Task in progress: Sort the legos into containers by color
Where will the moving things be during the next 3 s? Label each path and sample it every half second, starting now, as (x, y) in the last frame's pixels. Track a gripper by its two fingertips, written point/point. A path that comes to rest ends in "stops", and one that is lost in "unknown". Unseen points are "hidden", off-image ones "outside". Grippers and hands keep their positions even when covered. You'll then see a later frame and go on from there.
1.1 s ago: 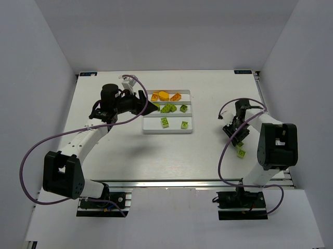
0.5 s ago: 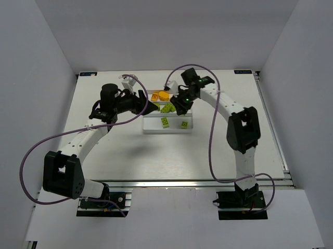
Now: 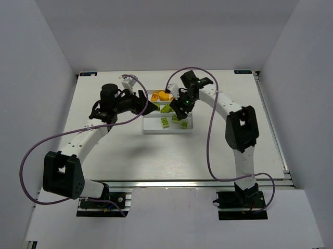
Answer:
small lime green lego brick: hidden (241, 154) (241, 154) (242, 154) (214, 120) hidden (168, 118)
robot's left gripper: (150, 104)/(158, 107) (149, 104)/(157, 107) (149, 104)/(157, 106) (149, 103)/(157, 106) (147, 100)/(155, 104) (144, 100)/(153, 104) (142, 100)/(152, 105)
robot's right gripper: (179, 119)/(184, 111) (233, 148)/(238, 137) (238, 158)/(242, 145) (239, 156)/(242, 150) (209, 120)/(212, 116) (174, 118)/(177, 113) (174, 121)/(182, 110)

